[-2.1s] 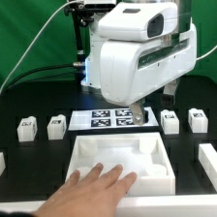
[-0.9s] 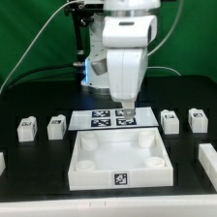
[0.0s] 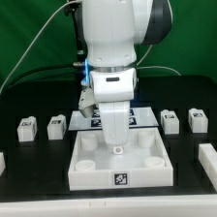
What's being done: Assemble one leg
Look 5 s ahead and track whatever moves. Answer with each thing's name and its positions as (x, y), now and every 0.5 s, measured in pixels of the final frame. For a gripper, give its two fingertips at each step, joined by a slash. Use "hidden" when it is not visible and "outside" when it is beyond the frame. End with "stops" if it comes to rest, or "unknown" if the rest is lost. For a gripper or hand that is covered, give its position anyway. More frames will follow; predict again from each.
white square tabletop: (120, 159) (119, 162) (130, 167) (141, 172) (160, 175) (163, 175) stops
gripper: (118, 150)/(117, 134) (117, 144)/(117, 139) (117, 142)/(117, 141) (121, 147)/(121, 146) (152, 155)/(151, 153) (154, 155)/(153, 153) (155, 162)/(151, 147) (155, 164)/(151, 146) (156, 140)/(159, 125) (180, 111)/(204, 102) (184, 108)/(215, 102)

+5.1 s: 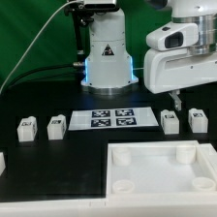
white table leg with tags: (198, 120) (198, 120) (198, 120) (198, 120) (199, 120) (200, 120) (199, 115) (198, 97) (197, 77) (193, 65) (193, 62)
gripper: (185, 108)/(215, 102) (188, 109)/outside (189, 112)/outside (186, 117)/(215, 114) (190, 120)/(213, 117) (195, 119)/(208, 117) (194, 118)/(207, 116) (188, 83)/(203, 81) (194, 77)/(211, 74) (176, 49)/(197, 47) (178, 47)/(200, 44)

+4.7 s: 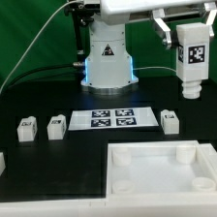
white table leg with tags: (193, 59) (194, 64) (205, 117) (205, 142) (204, 157) (204, 161) (202, 161) stops
gripper: (178, 44)/(201, 41) (182, 50)/(204, 47) (191, 104)/(213, 100) (193, 130)/(214, 127) (192, 142)/(212, 139) (191, 143)/(212, 140) (179, 146)/outside (179, 146)/outside (172, 138)/outside (173, 139)/outside (176, 153)/outside

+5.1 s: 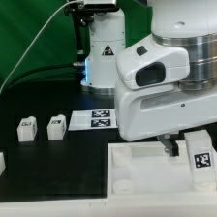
gripper: (177, 152)/outside (190, 149)/(212, 145) (195, 146)/(214, 153) (195, 144)/(205, 155) (192, 139)/outside (189, 145)/outside (186, 154)/outside (195, 150)/(215, 153) (204, 149)/(212, 158) (199, 146)/outside (185, 152)/outside

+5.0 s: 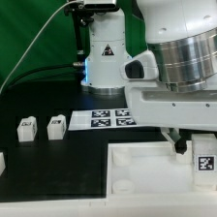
gripper: (185, 152)/outside (186, 156)/outside (196, 153)/(215, 158) (194, 154)/(203, 162) (186, 154)/outside (181, 161)/outside (192, 158)/outside (194, 156)/(209, 162) (206, 153)/(209, 162) (193, 148)/outside (182, 156)/outside

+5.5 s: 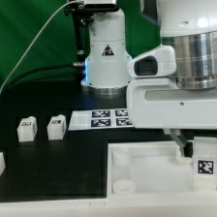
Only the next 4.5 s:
gripper: (194, 154)/outside (200, 153)/(211, 160) (205, 152)/(210, 161) (190, 151)/outside (183, 157)/outside (197, 155)/outside (194, 153)/(210, 159) (205, 151)/(203, 160) (205, 149)/(198, 163) outside/(211, 145)

